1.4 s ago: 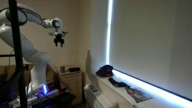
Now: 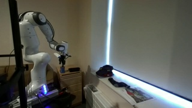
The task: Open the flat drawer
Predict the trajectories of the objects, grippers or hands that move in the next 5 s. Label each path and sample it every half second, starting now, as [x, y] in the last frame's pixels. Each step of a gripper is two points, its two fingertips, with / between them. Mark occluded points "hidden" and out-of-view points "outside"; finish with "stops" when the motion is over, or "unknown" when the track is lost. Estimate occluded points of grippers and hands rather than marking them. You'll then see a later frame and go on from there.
black robot gripper: [60, 64]/[63, 66] [62, 69]/[66, 70] [62, 71]/[65, 71] [65, 73]/[67, 74] [67, 77]/[69, 79] [68, 76]/[69, 78] [68, 76]/[69, 77] [68, 77]/[69, 78] [68, 77]/[69, 79] stops

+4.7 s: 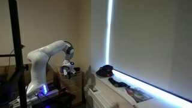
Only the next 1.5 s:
flat wooden drawer: [71, 75] [71, 75] [73, 77] [73, 78]
black robot gripper: [69, 78]/[69, 79] [70, 78]/[70, 79] [72, 80]/[72, 82] [73, 81]/[74, 83]

